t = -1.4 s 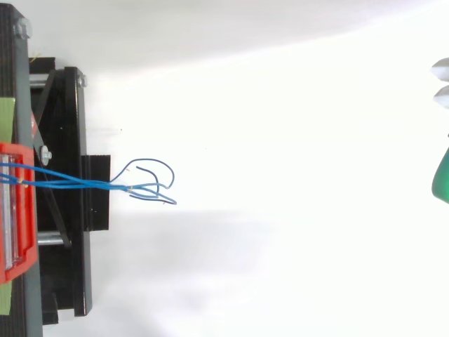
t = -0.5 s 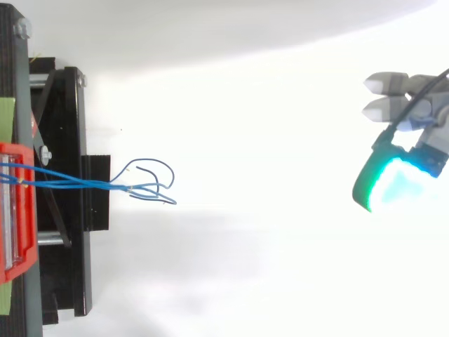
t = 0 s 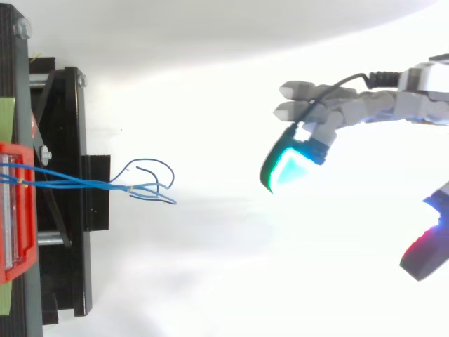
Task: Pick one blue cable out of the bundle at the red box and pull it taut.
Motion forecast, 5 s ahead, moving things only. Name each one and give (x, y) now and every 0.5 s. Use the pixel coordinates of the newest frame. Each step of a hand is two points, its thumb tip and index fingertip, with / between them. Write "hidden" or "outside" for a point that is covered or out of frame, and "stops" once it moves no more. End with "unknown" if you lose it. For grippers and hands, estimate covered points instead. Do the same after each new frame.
robot hand: (400, 258)/(276, 190) (334, 221)/(228, 147) (268, 184)/(181, 103) (199, 197)/(128, 136) (184, 214)/(126, 169) (152, 213)/(109, 181) (145, 212)/(110, 186) (138, 210)/(111, 191) (133, 207)/(112, 196) (130, 198)/(115, 198) (131, 196)/(115, 196)

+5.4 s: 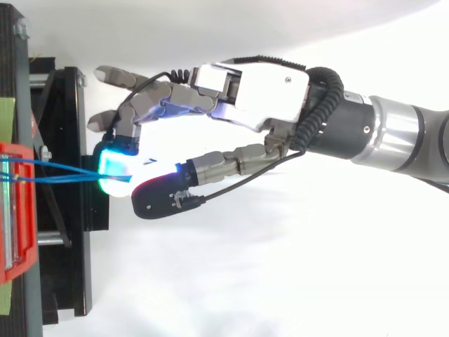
blue cable bundle: (88, 176) (88, 176) (104, 180) (119, 184) (135, 189) (136, 192) (130, 193) (132, 192) stops
robot hand: (130, 193)/(114, 193) (130, 193)/(114, 193) (153, 195)/(138, 196) (176, 197)/(163, 198) (199, 199)/(187, 201) (201, 200)/(189, 202) (205, 211)/(186, 201) (203, 209)/(189, 202) (203, 210)/(191, 203) (202, 211)/(192, 204) (210, 222)/(193, 205)

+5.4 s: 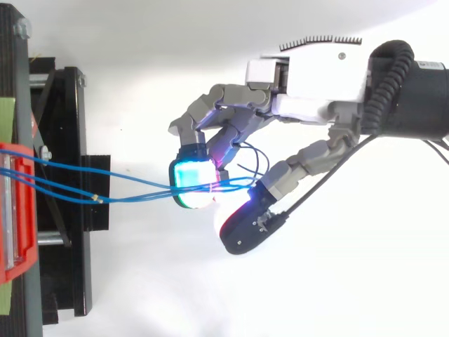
robot hand: (219, 232)/(194, 205) (201, 213)/(194, 206) (216, 230)/(194, 206) (196, 211)/(192, 207) (193, 209)/(189, 206) (195, 212)/(189, 206) (198, 217)/(188, 207) (206, 227)/(186, 207) (209, 231)/(185, 208) (194, 214)/(186, 209) (198, 218)/(184, 209)

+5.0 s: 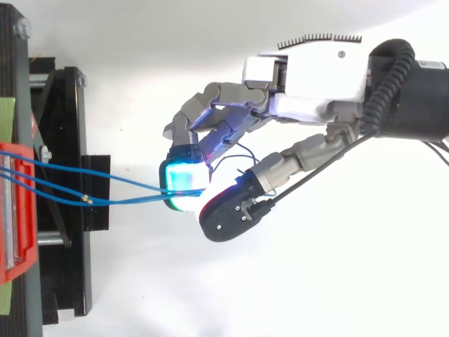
robot hand: (198, 218)/(184, 209) (201, 224)/(180, 207) (200, 222)/(179, 206) (192, 214)/(179, 205) (193, 217)/(178, 207) (193, 218)/(178, 207) (195, 220)/(178, 207) (202, 225)/(177, 206) stops

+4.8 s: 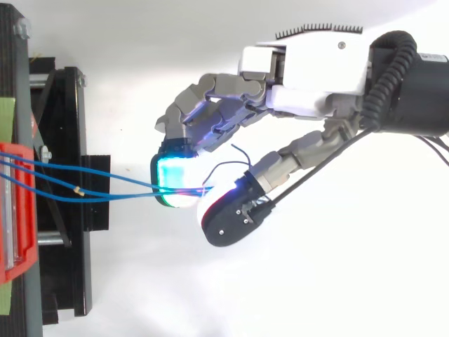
robot hand: (200, 223)/(175, 204) (205, 231)/(175, 204) (196, 221)/(175, 205) (193, 219)/(177, 205) (197, 223)/(176, 205) (200, 227)/(172, 204) (204, 232)/(168, 203) (193, 220)/(169, 204) (191, 218)/(169, 205) (192, 221)/(170, 206) (192, 222)/(172, 207)

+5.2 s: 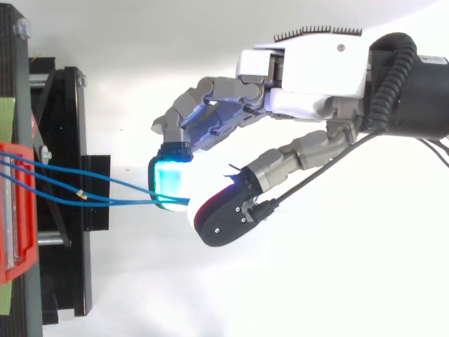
robot hand: (192, 223)/(173, 208) (193, 223)/(173, 207) (194, 222)/(174, 206) (192, 220)/(172, 205) (191, 218)/(171, 204) (184, 205)/(169, 201) (177, 192)/(166, 198) (184, 205)/(167, 200) (196, 229)/(170, 206) (192, 225)/(174, 207) (188, 221)/(178, 209)

